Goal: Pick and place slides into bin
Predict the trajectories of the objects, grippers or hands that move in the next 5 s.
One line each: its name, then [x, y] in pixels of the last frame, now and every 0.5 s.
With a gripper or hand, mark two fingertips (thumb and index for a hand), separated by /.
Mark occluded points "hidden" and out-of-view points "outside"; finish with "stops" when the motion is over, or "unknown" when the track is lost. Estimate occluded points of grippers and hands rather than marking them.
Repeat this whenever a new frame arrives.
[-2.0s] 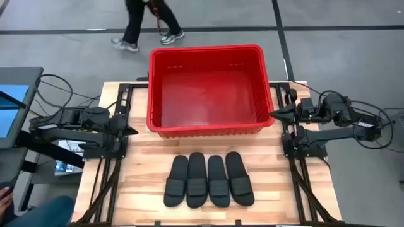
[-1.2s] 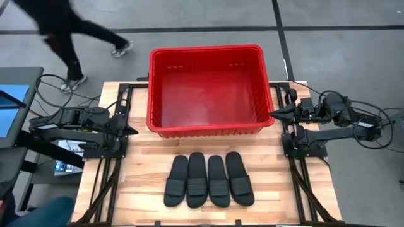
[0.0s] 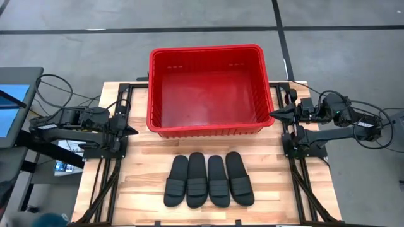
robot's left gripper: [139, 133]/[139, 133] [139, 133]/[139, 133] [139, 133]/[139, 133] [139, 133]/[139, 133] [139, 133]/[139, 133] [141, 131]/[141, 131] [148, 114]/[148, 114] [144, 152]/[144, 152] [155, 160]/[155, 160] [166, 161]/[166, 161] [173, 169]/[171, 174]

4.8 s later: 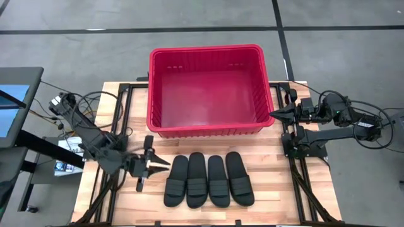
robot's left gripper: [171, 165]/[170, 169] [174, 177]/[172, 184] [174, 187]/[172, 194] [170, 197]/[167, 205] [170, 209]/[167, 216] [171, 208]/[168, 215] [171, 202]/[168, 209] [170, 204]/[166, 210] [169, 201]/[166, 208] [169, 202]/[166, 208] [172, 201]/[170, 207]

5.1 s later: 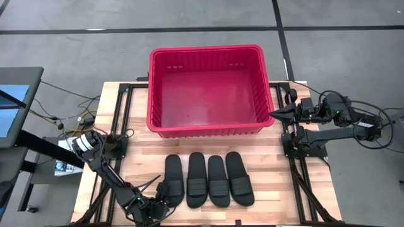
black slide sandal: [174, 181] [174, 181] [173, 186] [172, 192] [173, 194] [177, 189] [186, 170] [194, 137] [198, 108] [196, 93] [193, 82]
robot's left gripper: [172, 200]/[170, 207] [171, 203]/[171, 203] [170, 209]/[170, 209] [170, 217]/[170, 217] [168, 226]/[168, 226] outside [180, 205]/[180, 205] [191, 165]/[191, 165] [199, 135]/[199, 135] [197, 114]/[197, 114] [194, 102]/[194, 102]

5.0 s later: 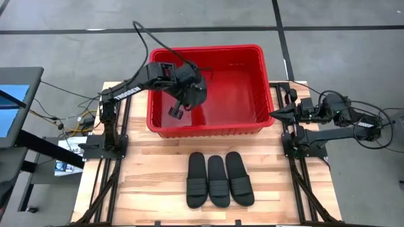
black slide sandal: [193, 82] [189, 75] [189, 79] [190, 85] [192, 87] [193, 88] [194, 90] [194, 92] stops
human hand: outside outside outside outside outside [153, 226]/[157, 224] [158, 225]/[163, 223] stops
robot's left gripper: [194, 102]/[194, 102] [187, 94]/[187, 94] [187, 96]/[187, 96] [187, 101]/[187, 101] [190, 104]/[190, 104] [190, 102]/[190, 102] [192, 104]/[192, 104] [191, 107]/[191, 107] [191, 109]/[191, 109] stops

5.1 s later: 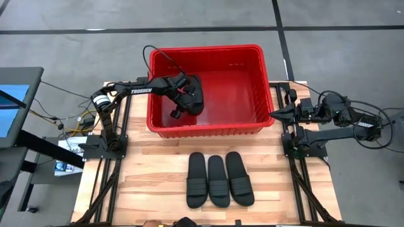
human hand: [160, 226]/[165, 225] [161, 226]/[173, 222] [164, 226]/[172, 221] outside outside outside outside outside outside outside outside
robot's left gripper: [193, 107]/[190, 112] [191, 104]/[189, 109] [189, 98]/[186, 104] [188, 87]/[186, 94] [190, 84]/[187, 92] [179, 108]/[172, 113] [152, 136]/[142, 140] [121, 160]/[111, 162] [128, 158]/[116, 160] [136, 156]/[124, 158] [180, 152]/[176, 163]

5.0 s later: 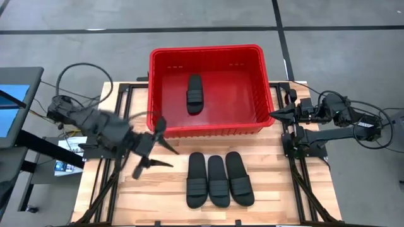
robot's left gripper: [180, 152]/[176, 163] [177, 138]/[179, 147] [162, 139]/[161, 148] [165, 141]/[163, 150] [165, 142]/[164, 151] [165, 143]/[164, 152] [165, 142]/[164, 151] [165, 142]/[164, 151] [165, 143]/[164, 152] [164, 148]/[162, 157] [164, 149]/[161, 157]
robot's right gripper: [269, 115]/[269, 115] [269, 115]/[269, 115] [269, 115]/[269, 115] [269, 115]/[269, 115] [272, 111]/[272, 111] [273, 100]/[273, 100] [246, 121]/[246, 121] [235, 152]/[235, 152] [229, 165]/[229, 165] [223, 171]/[223, 171] [226, 181]/[225, 179]

